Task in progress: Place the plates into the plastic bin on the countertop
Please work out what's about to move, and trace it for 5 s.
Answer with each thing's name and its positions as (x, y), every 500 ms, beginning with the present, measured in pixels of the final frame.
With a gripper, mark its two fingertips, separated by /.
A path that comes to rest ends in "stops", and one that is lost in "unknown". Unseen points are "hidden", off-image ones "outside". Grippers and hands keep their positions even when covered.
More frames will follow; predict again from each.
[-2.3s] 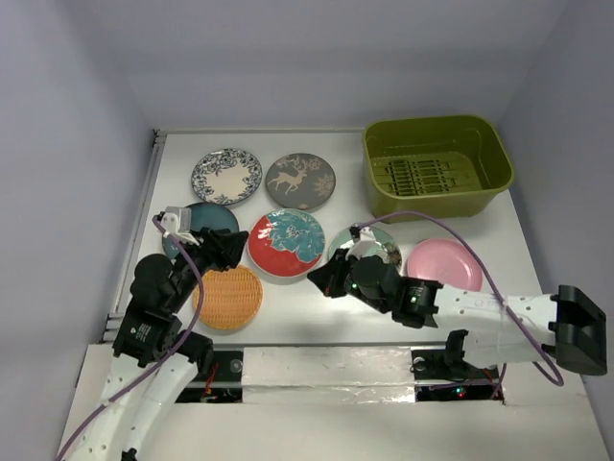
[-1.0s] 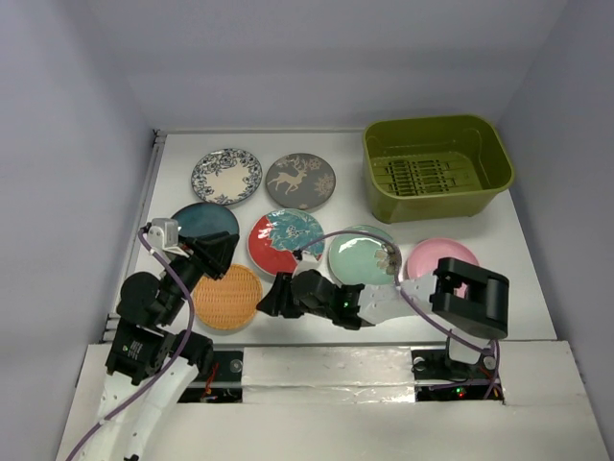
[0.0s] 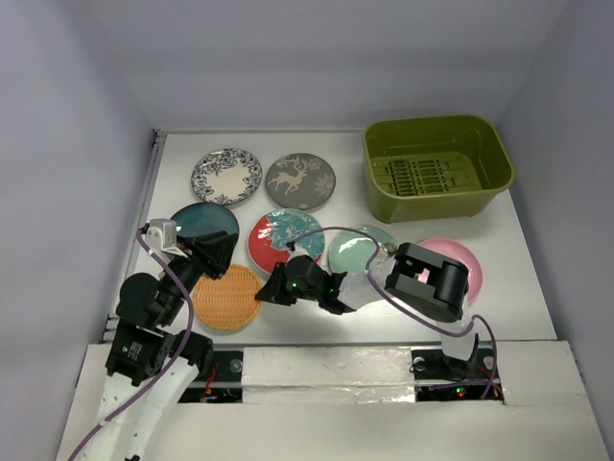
orange woven plate: (227, 297) (247, 286) (356, 187) (432, 149) (423, 166) (421, 178) stops
red and teal plate: (286, 242) (286, 242) (286, 242) (286, 242) (286, 242) (286, 242) (286, 242) (286, 242) (283, 245) (270, 254) (264, 262)
robot's right gripper: (256, 296)/(258, 296) (277, 294)/(278, 294) (381, 188)/(381, 188) (451, 158)/(451, 158) (441, 165)/(441, 166) (446, 161)/(464, 174) (372, 185)/(372, 185) (315, 223)/(332, 219) (306, 235)/(322, 231) (291, 254)/(297, 253) (287, 249)/(287, 249)

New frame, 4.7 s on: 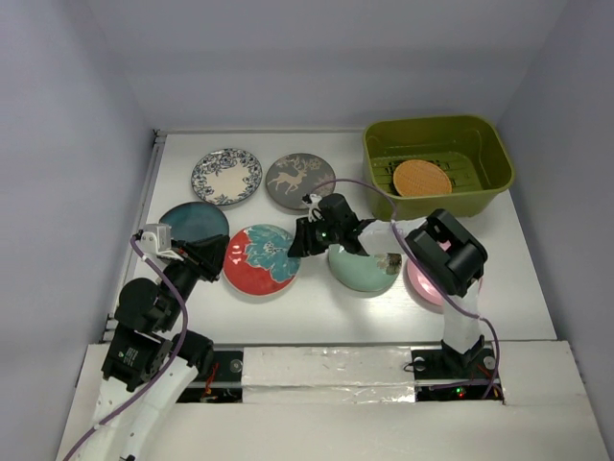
red and teal plate: (262, 259) (265, 264) (337, 179) (405, 157) (417, 171) (433, 179) stops
mint green flower plate: (365, 258) (365, 258) (365, 258) (365, 258) (365, 258) (365, 258) (365, 258) (366, 258) (362, 264) (323, 265) (318, 262)
robot's left gripper: (223, 234)/(227, 234) (223, 234)/(227, 235) (223, 234)/(227, 235) (222, 234)/(227, 235) (220, 232)/(225, 232) (247, 230)/(252, 230) (305, 261)/(322, 261) (330, 255)/(339, 254) (328, 257)/(331, 257) (287, 256)/(289, 255) (285, 258)/(286, 257)
robot's right gripper: (288, 255)/(294, 253) (294, 248)/(294, 248) (354, 184)/(354, 184) (449, 150)/(449, 150) (446, 171)/(446, 172) (456, 153)/(475, 171) (421, 189)/(421, 189) (399, 226)/(399, 226) (376, 243)/(376, 243) (354, 253)/(373, 256) (331, 268)/(344, 272)

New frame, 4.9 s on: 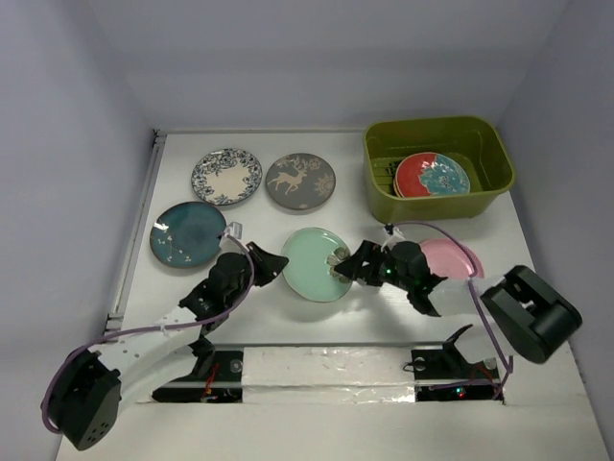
mint green flower plate: (318, 264) (319, 255) (388, 189) (424, 160) (425, 173) (432, 177) stops
dark teal plate: (188, 234) (188, 234) (188, 234) (188, 234) (188, 234) (188, 234) (188, 234) (188, 234) (190, 236) (232, 232) (390, 156)
robot's left gripper: (284, 257)/(285, 256) (276, 248)/(284, 245) (230, 225)/(247, 224) (213, 235)/(233, 236) (208, 237)/(228, 238) (210, 237)/(221, 238) (206, 237)/(208, 237) stops
robot's right gripper: (334, 268)/(350, 272) (340, 252)/(340, 252) (433, 152)/(434, 153) (442, 168)/(443, 169) (447, 162)/(464, 176) (413, 139)/(413, 139) (239, 231)/(255, 232) (219, 237)/(229, 241) (217, 238)/(217, 238) (259, 241)/(260, 241) (434, 141)/(434, 141)

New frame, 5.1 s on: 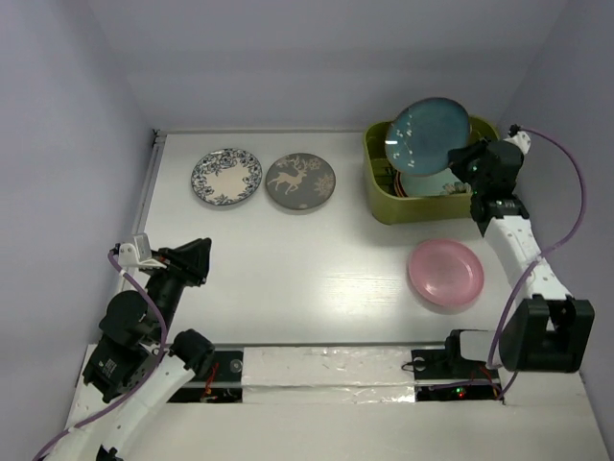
dark teal plate: (428, 136) (426, 170) (426, 174) (431, 177) stops
pink plate: (446, 273) (446, 273) (446, 273) (446, 273) (446, 273) (443, 275) (393, 274) (355, 249) (349, 219) (427, 142) (433, 167)
robot's left gripper: (202, 238)/(208, 237) (224, 235)/(232, 235) (274, 235)/(284, 236) (345, 257)/(347, 258) (397, 252)/(412, 257) (414, 259)/(417, 260) (350, 239)/(353, 239) (307, 234)/(310, 234) (276, 231)/(295, 230) (258, 249)/(277, 247) (261, 249)/(280, 247)
robot's right gripper: (449, 150)/(449, 151) (448, 174)/(449, 175) (453, 156)/(475, 175) (473, 164)/(473, 164) (446, 194)/(447, 194) (430, 210)/(431, 210) (408, 220)/(425, 219) (374, 233)/(389, 231) (375, 216)/(376, 216) (451, 154)/(452, 155) (454, 157)/(467, 172)

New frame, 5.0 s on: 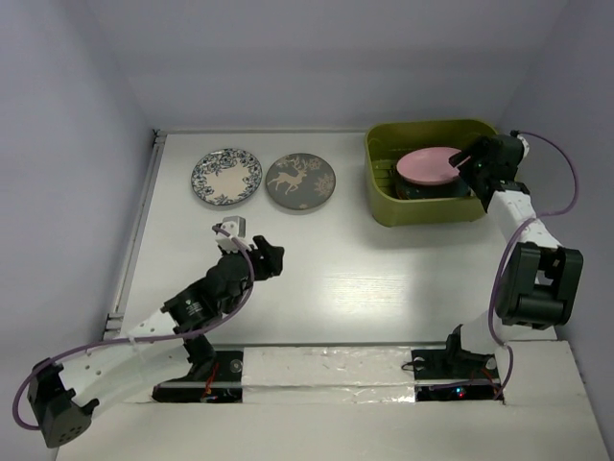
pink plate: (432, 166) (439, 176) stops
grey reindeer plate: (300, 181) (300, 181) (300, 181) (300, 181) (301, 181) (301, 186) (292, 217) (295, 209) (307, 210) (357, 180) (443, 146)
robot's left gripper: (261, 249)/(280, 247) (277, 240)/(281, 240) (282, 210)/(285, 209) (273, 213)/(287, 203) (284, 203)/(292, 193) (285, 206)/(286, 204) (268, 229)/(270, 228) (266, 225)/(267, 224) (264, 231)/(265, 230) (251, 201)/(261, 194) (236, 201)/(250, 191)
robot's right gripper: (453, 158)/(466, 173) (465, 154)/(478, 171) (415, 177)/(415, 177) (373, 212)/(373, 212) (358, 222)/(358, 222) (353, 226)/(360, 225) (331, 239)/(349, 242) (320, 242)/(337, 250) (324, 222)/(326, 223) (381, 187)/(381, 187) (463, 157)/(463, 157)

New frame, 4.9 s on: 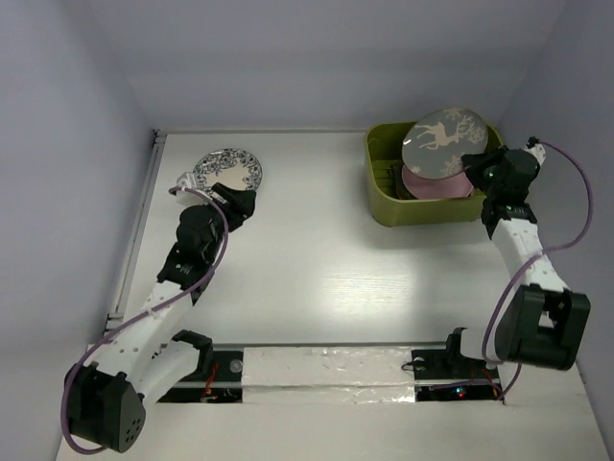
grey reindeer plate: (445, 143) (431, 165) (438, 173) stops
white plate with blue floral rim: (226, 177) (226, 177) (226, 177) (227, 177) (229, 176) (237, 190) (255, 205) (273, 209) (359, 173) (434, 160) (432, 170)
robot's left gripper: (236, 201)/(251, 191) (227, 204)/(245, 190) (215, 212)/(230, 195) (206, 208)/(214, 193) (210, 196)/(211, 194) (214, 209)/(214, 206) (229, 224)/(230, 222) (241, 226)/(242, 225) (233, 216)/(245, 211) (234, 221)/(257, 222) (223, 223)/(253, 227)
robot's right gripper: (463, 156)/(463, 156) (451, 162)/(459, 174) (477, 148)/(492, 169) (434, 166)/(436, 166) (415, 174)/(417, 175) (343, 196)/(353, 196) (299, 212)/(320, 216) (296, 199)/(313, 204) (356, 178)/(357, 179) (461, 162)/(461, 163) (457, 159)/(469, 176)

